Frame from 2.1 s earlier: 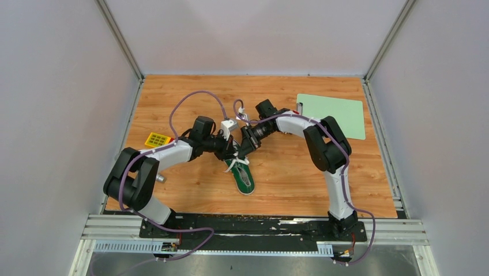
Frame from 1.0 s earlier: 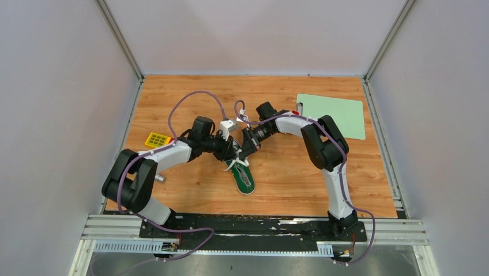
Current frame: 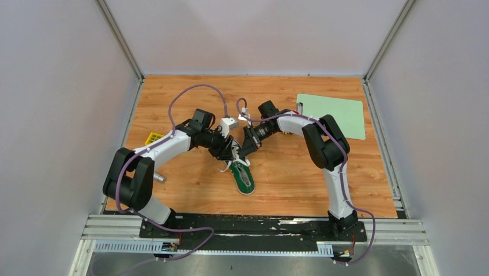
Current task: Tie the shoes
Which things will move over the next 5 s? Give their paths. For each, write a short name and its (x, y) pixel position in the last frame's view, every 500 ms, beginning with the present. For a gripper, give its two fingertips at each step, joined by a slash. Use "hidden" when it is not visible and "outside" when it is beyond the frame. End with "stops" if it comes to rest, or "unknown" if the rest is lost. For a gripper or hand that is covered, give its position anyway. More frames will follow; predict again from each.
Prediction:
robot's left gripper: (229, 154)/(233, 158) (232, 159)/(232, 160) (225, 154)/(229, 154) (228, 155)/(232, 154) (228, 155)/(232, 154) (202, 134)/(218, 134) (224, 146)/(233, 150) (229, 151)/(234, 153) (230, 150)/(235, 151) (231, 151)/(235, 152) (235, 152)/(238, 153)
robot's right gripper: (239, 156)/(239, 156) (238, 154)/(238, 154) (238, 155)/(239, 155) (234, 147)/(236, 147) (236, 147)/(239, 147) (243, 137)/(250, 135) (242, 144)/(248, 144) (237, 145)/(242, 147) (236, 147)/(240, 148) (237, 147)/(237, 147) (236, 144)/(236, 144)

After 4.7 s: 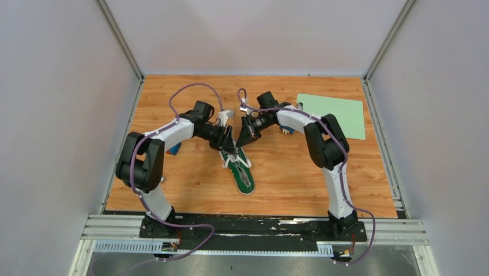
robot's right gripper: (236, 146)/(237, 146) (236, 143)/(236, 143) (236, 142)/(236, 142) (236, 142)/(236, 142) (236, 142)/(237, 142) (247, 156)/(249, 154) (243, 165)/(243, 164) (241, 164)/(241, 164) stops

